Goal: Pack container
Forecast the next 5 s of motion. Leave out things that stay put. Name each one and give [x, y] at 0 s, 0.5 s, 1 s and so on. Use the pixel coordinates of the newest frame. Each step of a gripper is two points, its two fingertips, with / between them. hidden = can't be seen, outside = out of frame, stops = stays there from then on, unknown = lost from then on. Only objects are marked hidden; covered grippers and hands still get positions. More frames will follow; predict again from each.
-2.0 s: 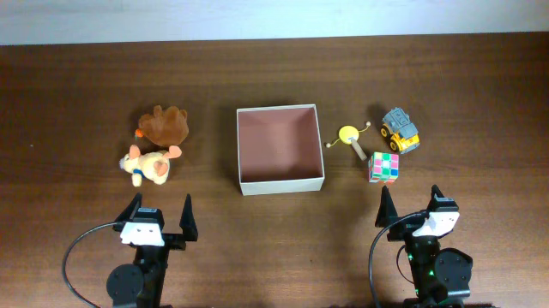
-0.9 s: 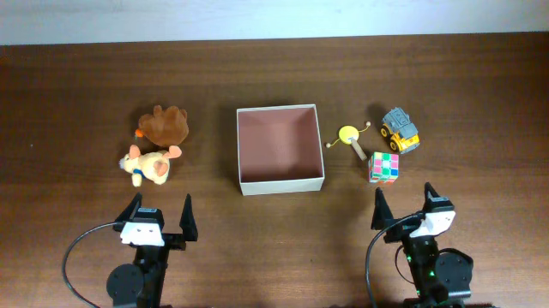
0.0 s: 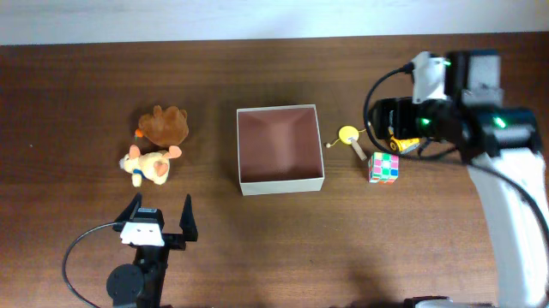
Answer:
multicolored puzzle cube: [383, 168] [383, 168] [383, 168] [383, 168] [383, 168] [383, 169] [383, 171] [381, 166] [344, 140] hidden hidden
robot's right gripper: [367, 117]/[410, 113] [358, 152]/[394, 152] [363, 174]/[397, 174] [365, 166]/[398, 161] [366, 171]/[395, 167] [370, 170]/[390, 168] [371, 175]/[390, 174] [369, 170]/[388, 170] [336, 141]/[353, 139] [271, 136]/[289, 127] [285, 130]/[304, 124]

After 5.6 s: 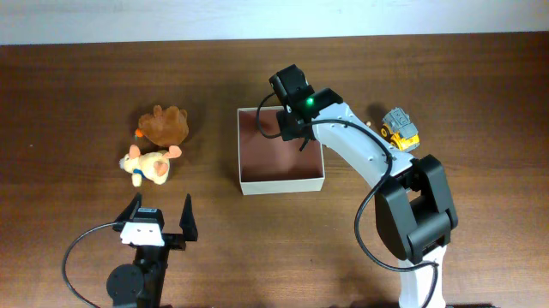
multicolored puzzle cube: hidden hidden [305, 133] hidden hidden [318, 132] [318, 129] [314, 131] [311, 133] stops
robot's right gripper: [289, 126]/[311, 120] [283, 127]/[296, 123] [265, 136]/[272, 133] [267, 135]/[275, 131] [281, 129]/[290, 125] [285, 130]/[296, 124] [257, 148]/[268, 140] [248, 164]/[258, 155] [255, 168]/[265, 158] [261, 178]/[270, 167] [256, 158]/[267, 145]

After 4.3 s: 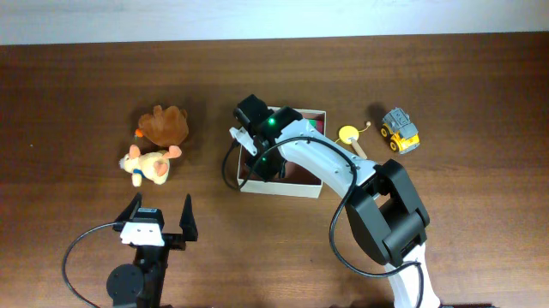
yellow and grey toy truck: [400, 131] [400, 131] [400, 131] [400, 131] [400, 131] [400, 131] [399, 131] [397, 132] [394, 110] [340, 97] [286, 117]
robot's right gripper: [261, 174]/[270, 164] [259, 175]/[268, 163] [268, 120]/[290, 101] [356, 100]/[394, 84] [388, 124]/[423, 116] [378, 145]/[411, 137] [381, 141]/[406, 134] [384, 141]/[404, 137] [380, 120]/[401, 120] [323, 107]/[337, 104] [255, 130]/[274, 121]

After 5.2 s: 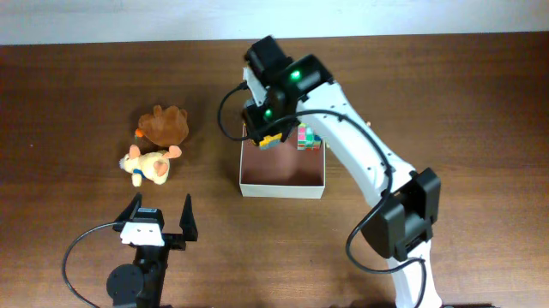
yellow and grey toy truck: [264, 125] [263, 127] [262, 129] [261, 133] [260, 143] [260, 149] [259, 148] [259, 148] hidden [258, 142] [257, 141]
robot's right gripper: [250, 134]/[272, 125] [251, 133]/[274, 129] [249, 135]/[272, 133] [246, 133]/[271, 132] [248, 136]/[273, 133] [262, 143]/[281, 140] [262, 162]/[279, 159] [257, 155]/[273, 152] [260, 155]/[277, 150] [268, 154]/[285, 149] [277, 135]/[293, 131]

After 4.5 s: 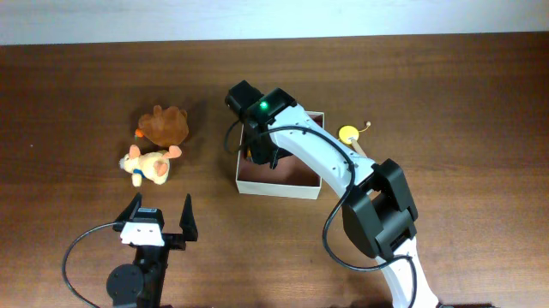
robot's right gripper: [268, 154]/[285, 149] [277, 135]/[293, 131] [268, 133]/[285, 129] [266, 136]/[283, 132] [281, 120]/[304, 114] [349, 103]/[381, 96] [346, 147]/[373, 140] [342, 163]/[367, 156] [343, 155]/[362, 149] [350, 158]/[360, 154] [354, 157]/[360, 156]

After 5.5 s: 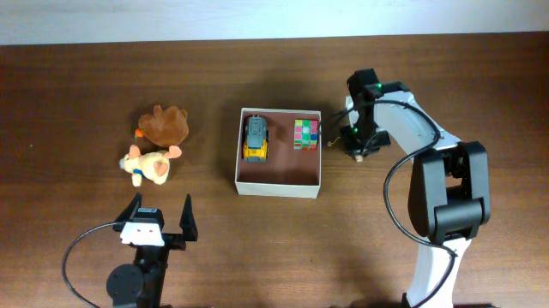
yellow rattle drum with wooden handle: [351, 140] [351, 140] [352, 139] [354, 136] [355, 133] [346, 113] [304, 111] [281, 122] [283, 128] [280, 139] [280, 140]
robot's right gripper: [355, 152]/[359, 151] [352, 139]/[360, 138] [351, 147]/[358, 145] [351, 151]/[358, 150] [356, 156]/[359, 156] [354, 112]/[357, 112] [295, 126]/[297, 126] [274, 139]/[277, 138] [282, 137]/[285, 136] [272, 139]/[296, 135] [267, 135]/[298, 130]

